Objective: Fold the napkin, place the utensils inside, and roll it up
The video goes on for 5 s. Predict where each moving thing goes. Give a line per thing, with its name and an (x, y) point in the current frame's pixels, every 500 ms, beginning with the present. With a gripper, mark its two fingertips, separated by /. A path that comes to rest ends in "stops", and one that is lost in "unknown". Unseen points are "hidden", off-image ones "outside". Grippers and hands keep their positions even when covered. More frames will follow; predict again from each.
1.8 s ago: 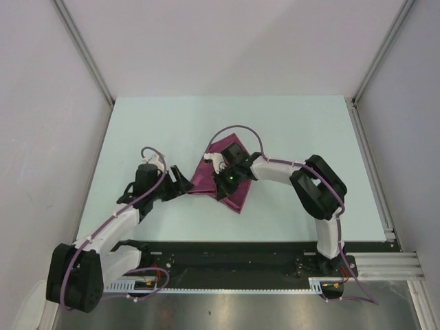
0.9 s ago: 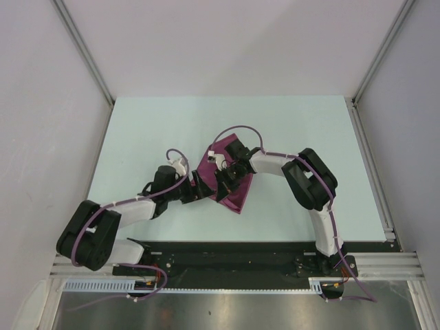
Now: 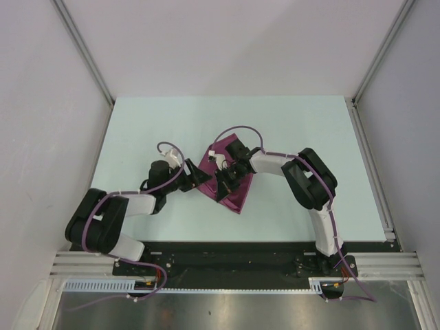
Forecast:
robot's right gripper: (217, 201)/(217, 201) (217, 201)/(217, 201) (215, 202)/(221, 199) (227, 196)/(238, 188) (216, 208)/(226, 192) (220, 208)/(227, 196) (227, 201)/(228, 199) (225, 203)/(225, 203) (223, 204)/(223, 204) (226, 201)/(226, 201) (226, 186)/(231, 183)

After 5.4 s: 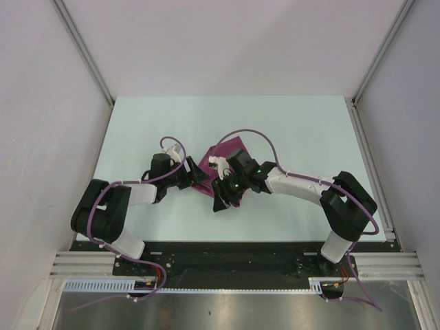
robot's left gripper: (197, 181)/(208, 176) (197, 181)/(208, 176) (197, 181)/(208, 176) (196, 180)/(208, 175) (182, 180)/(197, 175) (183, 179)/(194, 176) (193, 178)/(196, 177) (196, 179)/(196, 179) stops
robot's right gripper: (214, 209)/(220, 204) (208, 197)/(217, 186) (214, 195)/(220, 187) (218, 187)/(219, 186) (218, 187)/(219, 186) (218, 187)/(219, 186) (218, 187)/(219, 186) (217, 189)/(226, 180) (204, 198)/(212, 185) (201, 196)/(206, 187) (209, 191)/(211, 187)

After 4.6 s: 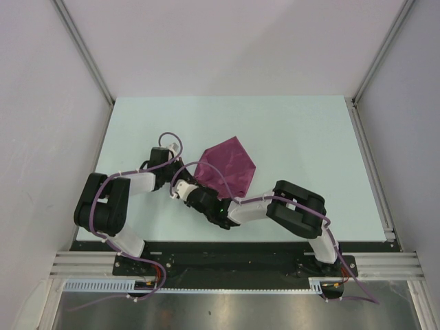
magenta cloth napkin: (225, 171) (224, 171) (224, 171) (223, 173) (223, 179) stops
robot's left gripper: (196, 181)/(196, 181) (195, 182)/(195, 182) (196, 183)/(196, 183) (185, 177)/(197, 172) (177, 183)/(190, 178) (188, 183)/(201, 183) (197, 189)/(209, 192) (196, 191)/(209, 194) (196, 191)/(207, 193) (184, 185)/(200, 187) (197, 199)/(209, 200)
robot's right gripper: (202, 194)/(206, 188) (210, 191)/(213, 187) (216, 191)/(217, 189) (215, 196)/(216, 196) (218, 204)/(218, 204) (219, 205)/(219, 205) (220, 204)/(220, 204) (220, 203)/(220, 203) stops

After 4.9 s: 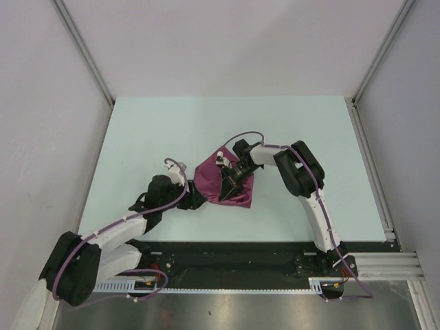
robot's left gripper: (195, 197)/(206, 198) (203, 200)/(215, 199) (198, 197)/(212, 195) (203, 191)/(216, 189) (203, 189)/(215, 186) (202, 188)/(215, 186) (201, 188)/(214, 185) (201, 187)/(214, 185) (200, 188)/(213, 186) (195, 188)/(210, 186) (186, 190)/(200, 188)
robot's right gripper: (220, 201)/(220, 201) (221, 201)/(221, 201) (221, 200)/(221, 200) (221, 200)/(221, 200) (220, 200)/(220, 200) (220, 197)/(221, 197) (224, 192)/(232, 191) (232, 192)/(238, 190) (238, 199)/(238, 199) stops

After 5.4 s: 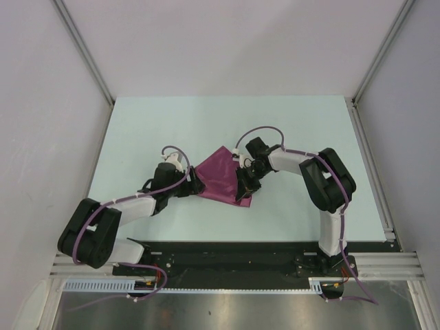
magenta cloth napkin: (224, 178) (224, 178) (224, 178) (224, 179) (224, 179) (224, 179) (224, 179) (224, 179) (223, 183) (223, 189) (223, 189)
robot's left gripper: (189, 188)/(204, 185) (188, 186)/(201, 183) (196, 185)/(202, 184) (200, 186)/(200, 186) (200, 186)/(201, 186) (200, 186)/(201, 186) (200, 186)/(201, 186) (199, 186)/(201, 186) (183, 185)/(196, 181) (184, 188)/(197, 186) (191, 191)/(202, 190)
robot's right gripper: (237, 200)/(237, 200) (237, 200)/(237, 200) (237, 200)/(237, 200) (234, 196)/(240, 194) (217, 191)/(225, 179) (214, 203)/(219, 190) (216, 200)/(220, 189) (217, 195)/(217, 195) (215, 204)/(215, 203) (214, 205)/(214, 205) (215, 202)/(216, 202)

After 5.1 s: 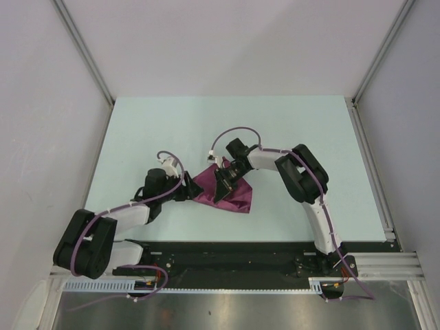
robot's left gripper: (192, 190)/(203, 189) (196, 186)/(200, 186) (196, 188)/(196, 188) (198, 187)/(198, 187) (198, 187)/(198, 187) (198, 187)/(198, 187) (185, 179)/(197, 176) (188, 192)/(199, 189) (196, 193)/(196, 193) stops
robot's right gripper: (215, 202)/(216, 202) (216, 202)/(216, 202) (217, 195)/(220, 194) (214, 197)/(221, 185) (214, 205)/(220, 191) (216, 201)/(219, 194) (216, 200)/(216, 199) (213, 206)/(214, 205) (212, 208)/(215, 204) (219, 191)/(226, 180) (214, 208)/(220, 193)

